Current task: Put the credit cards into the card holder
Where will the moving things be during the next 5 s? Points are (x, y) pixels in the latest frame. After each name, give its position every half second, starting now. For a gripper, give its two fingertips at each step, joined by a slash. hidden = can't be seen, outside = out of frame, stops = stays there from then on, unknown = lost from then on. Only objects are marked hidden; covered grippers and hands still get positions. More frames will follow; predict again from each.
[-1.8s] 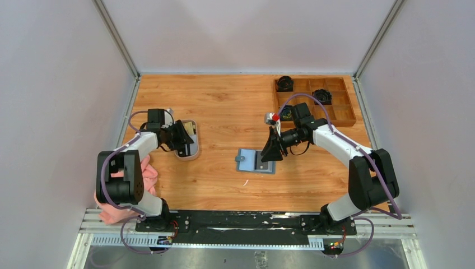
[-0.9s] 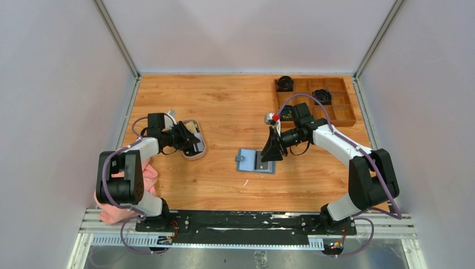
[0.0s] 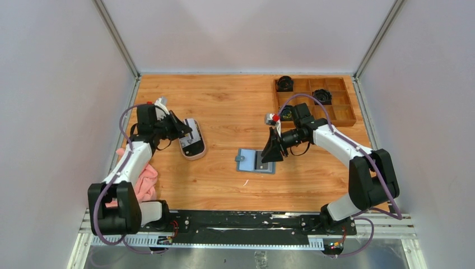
grey credit card with black stripe: (191, 136) (215, 143) (240, 149) (254, 153) (260, 155) (260, 159) (261, 153) (262, 153) (261, 155) (259, 156) (258, 158)
robot's left gripper: (192, 129)/(192, 129) (227, 143)/(227, 143) (243, 155)/(243, 155) (252, 159)/(252, 159) (258, 159)/(258, 159) (253, 151)/(257, 160) (235, 158)/(247, 164) (235, 162)/(245, 165) stops
robot's right gripper: (261, 161)/(261, 156) (265, 152)/(263, 144) (274, 168)/(267, 151) (269, 159)/(265, 148) (268, 159)/(264, 150) (264, 157)/(264, 157) (264, 150)/(264, 150) (265, 148)/(265, 148) (265, 153)/(265, 153) (265, 153)/(265, 153) (262, 155)/(262, 155)

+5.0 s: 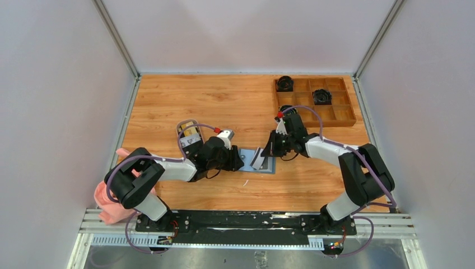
grey credit card with black stripe: (258, 158) (255, 162) (254, 164) (254, 165) (253, 166) (252, 166) hidden hidden hidden hidden hidden
robot's left gripper: (237, 162)/(244, 163) (237, 162)/(244, 164) (236, 162)/(243, 164) (236, 162)/(243, 164) (236, 162)/(243, 164) (234, 162)/(249, 166) (238, 162)/(255, 166) (239, 161)/(257, 166) (239, 160)/(257, 165) (239, 160)/(254, 164) (239, 160)/(253, 163)
robot's right gripper: (261, 155)/(261, 155) (258, 157)/(258, 157) (257, 160)/(257, 160) (258, 162)/(258, 162) (255, 161)/(255, 161) (253, 161)/(253, 162) (253, 161)/(254, 162) (253, 161)/(254, 162) (253, 161)/(254, 162) (253, 159)/(256, 161) (257, 155)/(261, 155)

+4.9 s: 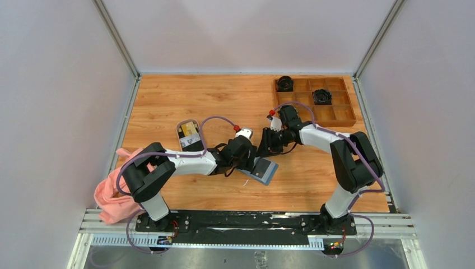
blue card holder: (258, 169) (258, 167) (256, 167) (256, 167) (256, 168) (256, 168) (258, 167) (264, 169) (267, 173) stops
robot's left gripper: (239, 160)/(253, 163) (226, 162)/(245, 168) (214, 149)/(231, 156) (229, 158)/(244, 165) (235, 149)/(249, 156) (237, 154)/(241, 157) (244, 152)/(244, 153) (267, 161)/(267, 161) (276, 179)/(276, 179) (276, 180)/(277, 180) (257, 167)/(267, 175)
robot's right gripper: (256, 155)/(260, 156) (263, 154)/(264, 151) (273, 178)/(271, 173) (276, 178)/(274, 176) (275, 178)/(275, 176) (275, 178)/(275, 176) (275, 165)/(274, 164) (281, 156)/(281, 155) (277, 153)/(277, 153) (274, 169)/(274, 169) (275, 171)/(276, 171)

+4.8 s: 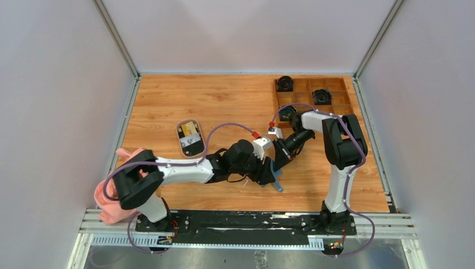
blue card holder: (268, 174) (268, 174) (268, 174) (269, 174) (268, 175) (260, 174) hidden (248, 166) stops
robot's left gripper: (269, 175)/(275, 180) (242, 165)/(257, 172) (255, 169)/(265, 173) (261, 174)/(267, 176) (266, 176)/(267, 176) (253, 169)/(255, 170) (243, 141)/(245, 143) (246, 166)/(247, 168) (247, 169)/(248, 172) (248, 167)/(257, 183) (251, 168)/(264, 189)
robot's right gripper: (275, 170)/(275, 170) (275, 172)/(276, 172) (276, 172)/(276, 172) (276, 172)/(276, 172) (277, 173)/(278, 173) (286, 148)/(287, 146) (290, 144)/(291, 142) stops

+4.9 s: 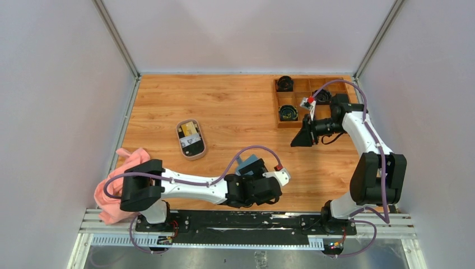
robot's left gripper: (252, 168)/(264, 188) (244, 165)/(260, 184) (226, 151)/(244, 163) (226, 153)/(242, 160) (226, 163)/(239, 167) (220, 174)/(231, 175) (225, 156)/(237, 159) (234, 150)/(241, 152) (235, 157)/(240, 159) stops
robot's right gripper: (291, 144)/(292, 142) (293, 140)/(294, 137) (289, 131)/(292, 113) (276, 134)/(277, 116) (260, 152)/(253, 134) (239, 157)/(234, 149) (254, 157)/(253, 153) (256, 165)/(256, 164) stops

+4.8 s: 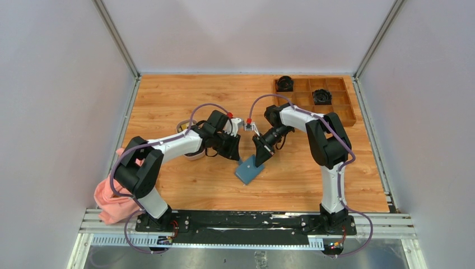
robot's left gripper: (236, 157)/(239, 159) (238, 159)/(238, 159) (240, 159)/(240, 159) (241, 163)/(241, 163) (245, 167)/(245, 167) stops

